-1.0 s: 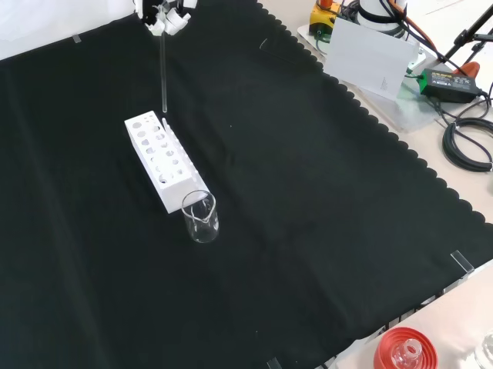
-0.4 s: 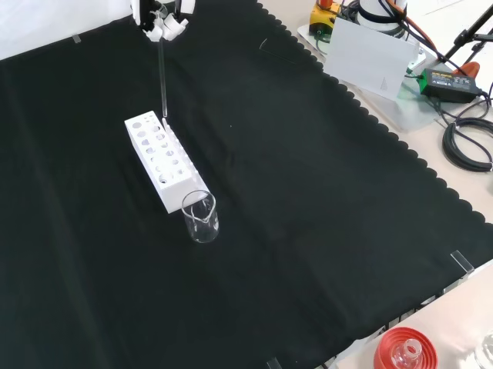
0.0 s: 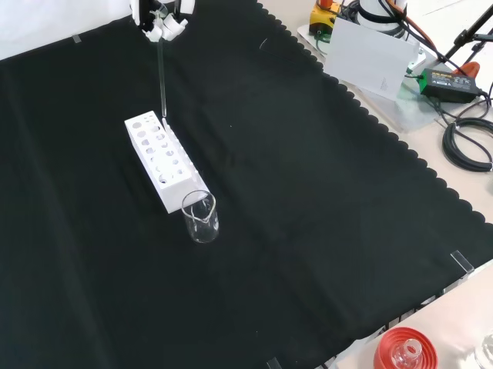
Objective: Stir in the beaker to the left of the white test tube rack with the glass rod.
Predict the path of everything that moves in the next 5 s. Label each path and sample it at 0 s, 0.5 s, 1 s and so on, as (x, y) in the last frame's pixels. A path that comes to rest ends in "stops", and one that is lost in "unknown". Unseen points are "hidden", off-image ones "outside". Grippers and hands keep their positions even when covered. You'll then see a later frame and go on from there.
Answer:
glass stirring rod: (161, 65) (163, 69) (174, 79) (186, 91) (186, 107) (186, 123) (189, 137) (192, 151) (193, 162) (195, 173) (192, 180)
robot's hand: (162, 26) (163, 29) (173, 35) (187, 46) (181, 61) (185, 80) (188, 95) (190, 109) (186, 119) (189, 134) (194, 143)

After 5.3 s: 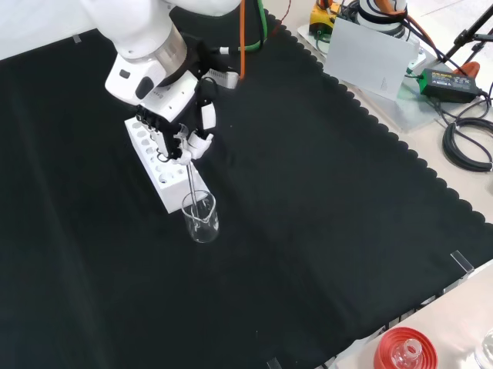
glass stirring rod: (190, 184) (180, 177) (185, 170) (189, 176) (193, 181) (197, 187) (190, 180) (195, 181) stops
robot's hand: (189, 146) (173, 139) (178, 130) (198, 139) (203, 146) (194, 150) (185, 142) (192, 140) (199, 154) (193, 155) (191, 148)

